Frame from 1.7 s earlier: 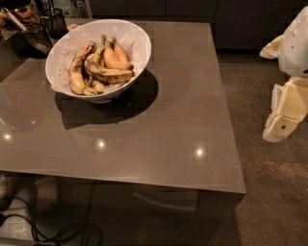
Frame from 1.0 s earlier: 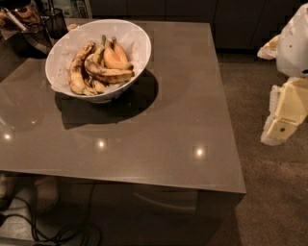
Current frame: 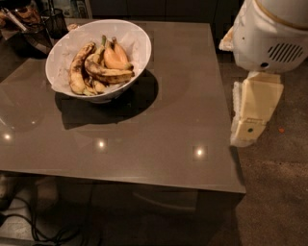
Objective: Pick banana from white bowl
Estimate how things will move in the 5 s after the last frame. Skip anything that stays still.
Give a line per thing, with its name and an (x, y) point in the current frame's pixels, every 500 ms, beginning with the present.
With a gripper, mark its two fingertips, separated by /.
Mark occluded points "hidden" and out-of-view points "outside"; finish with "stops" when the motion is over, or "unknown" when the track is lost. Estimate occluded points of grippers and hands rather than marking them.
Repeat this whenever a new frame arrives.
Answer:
robot gripper: (239, 144)/(221, 48) (196, 132)/(187, 44) (165, 123)/(164, 39) (140, 115)/(146, 33) (131, 110)/(141, 29) (93, 93)/(122, 26) (74, 82)/(113, 23) (68, 72)/(113, 22) (66, 63)/(119, 25) (64, 64)/(113, 29) (64, 65)/(110, 34)

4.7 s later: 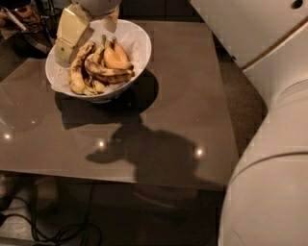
robot gripper: (63, 64)/(112, 31) (65, 65)/(110, 35) (68, 65)/(108, 39) (71, 66)/(106, 43) (73, 67)/(103, 48) (75, 68)/(99, 52) (75, 69)/(98, 54) (76, 72)/(98, 58) (78, 73)/(100, 61) (82, 74)/(102, 64) (86, 76)/(104, 65)

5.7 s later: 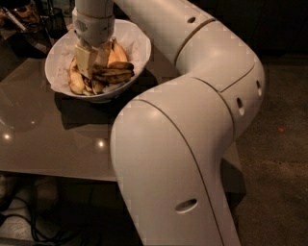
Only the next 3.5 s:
brown-spotted banana: (107, 71) (108, 69) (109, 67) (110, 63) (108, 56) (111, 56) (115, 62) (114, 65)
robot gripper: (89, 78)/(102, 68) (89, 74)/(102, 64) (90, 71)/(102, 61) (89, 66)/(101, 56) (85, 60)/(98, 49) (88, 59)/(101, 49) (90, 64)/(103, 53) (90, 67)/(103, 55)

